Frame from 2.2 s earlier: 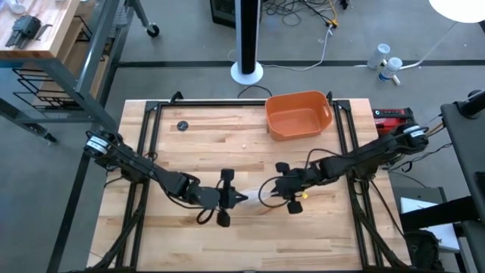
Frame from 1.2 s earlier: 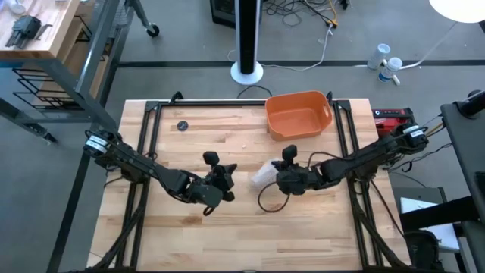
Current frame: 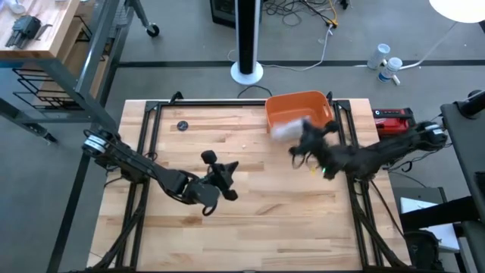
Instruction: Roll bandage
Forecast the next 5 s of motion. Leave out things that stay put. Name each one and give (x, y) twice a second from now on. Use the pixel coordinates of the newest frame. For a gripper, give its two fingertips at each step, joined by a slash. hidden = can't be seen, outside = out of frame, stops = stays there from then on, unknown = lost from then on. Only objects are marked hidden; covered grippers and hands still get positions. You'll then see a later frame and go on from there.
clear plastic bag with bandage: (290, 129) (316, 99) (310, 99) (307, 107) stops
robot's left gripper: (238, 162)/(238, 162) (238, 160)/(238, 160) (237, 154)/(237, 154) (237, 154)/(237, 154) (237, 154)/(237, 154) (245, 175)/(245, 175) (237, 182)/(237, 182) (203, 168)/(203, 168) (178, 161)/(178, 161) (181, 170)/(181, 170) (188, 162)/(188, 162)
robot's right gripper: (302, 118)/(302, 118) (330, 91)/(330, 91) (320, 96)/(320, 96) (310, 107)/(313, 106) (311, 100)/(322, 95) (302, 112)/(309, 103) (330, 157)/(317, 142) (340, 171)/(325, 155) (365, 179)/(351, 163) (347, 184)/(334, 168) (332, 188)/(320, 174)

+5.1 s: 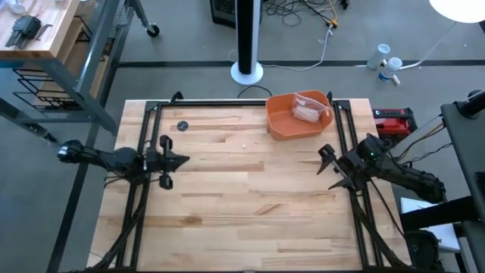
robot's left gripper: (190, 159)/(190, 159) (193, 157)/(193, 157) (195, 159)/(195, 159) (198, 162)/(198, 162) (200, 164)/(200, 164) (200, 165)/(200, 165) stops

